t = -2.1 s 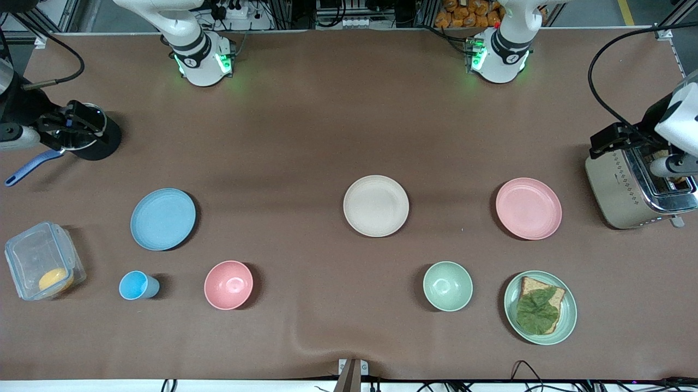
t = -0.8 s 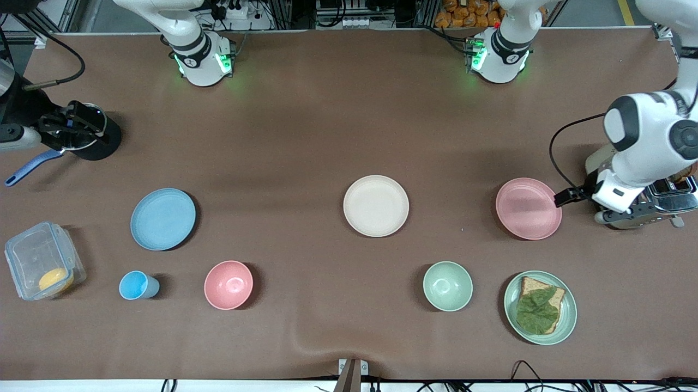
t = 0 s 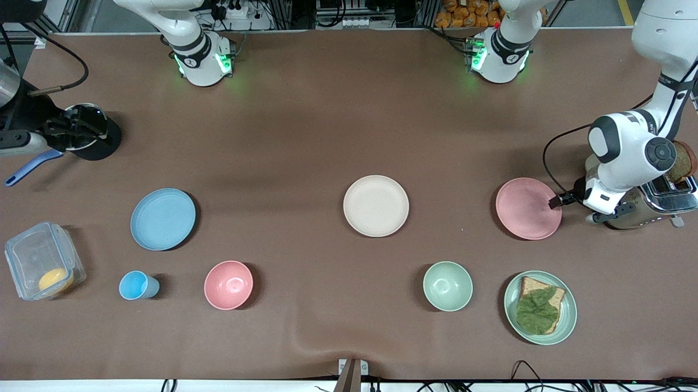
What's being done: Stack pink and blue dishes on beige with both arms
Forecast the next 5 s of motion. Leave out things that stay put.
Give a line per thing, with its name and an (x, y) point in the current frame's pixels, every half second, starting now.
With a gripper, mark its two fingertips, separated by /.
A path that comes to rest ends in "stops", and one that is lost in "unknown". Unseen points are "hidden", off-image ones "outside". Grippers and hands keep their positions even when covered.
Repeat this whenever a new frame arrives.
pink plate: (529, 208) (534, 213) (521, 207) (443, 191) (392, 196) (379, 199) (376, 201) stops
robot's left gripper: (552, 207)/(571, 201) (559, 208)/(561, 207) (558, 209)/(559, 209) (478, 196)/(479, 196) (417, 199)/(418, 199) (409, 201)/(410, 201) (406, 203)/(407, 204) (401, 211)/(413, 212) (499, 226)/(535, 219) (541, 194)/(581, 181) (571, 177)/(612, 166)
robot's right gripper: (68, 148)/(110, 143) (73, 176)/(111, 174) (76, 188)/(113, 187) (75, 195)/(111, 194) (72, 197)/(107, 198) (69, 200)/(105, 200) (56, 215)/(89, 214) (99, 220)/(126, 218) (118, 223)/(143, 222) (133, 223)/(146, 223) (138, 222)/(139, 222)

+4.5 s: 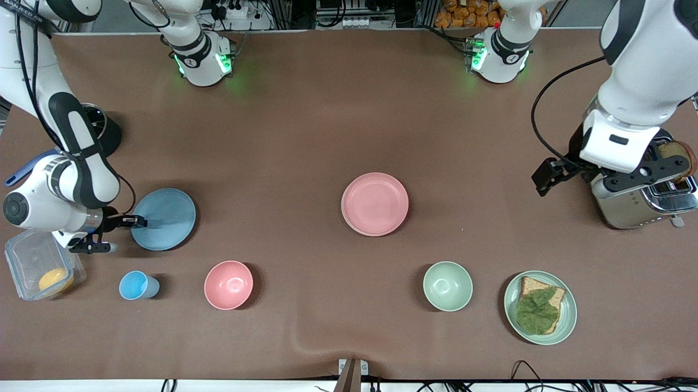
blue plate: (164, 219) (165, 219) (167, 220) (241, 221) (315, 223) (358, 216) (367, 206) (371, 203) stops
robot's left gripper: (542, 193)/(583, 180) (571, 177)/(612, 166) (559, 178)/(601, 170) (564, 174)/(607, 166) (564, 163)/(608, 157) (562, 160)/(605, 154) (561, 158)/(604, 153) (560, 158)/(603, 153) (559, 158)/(603, 153) (561, 157)/(605, 152) (567, 152)/(612, 146)
robot's right gripper: (134, 223)/(145, 223) (137, 222)/(139, 222) (132, 218)/(134, 218) (195, 213)/(197, 214) (284, 208)/(286, 208) (333, 196)/(334, 197) (342, 187)/(344, 188) (343, 184)/(348, 187) (286, 192)/(308, 207) (182, 213)/(209, 223) (126, 213)/(157, 216)

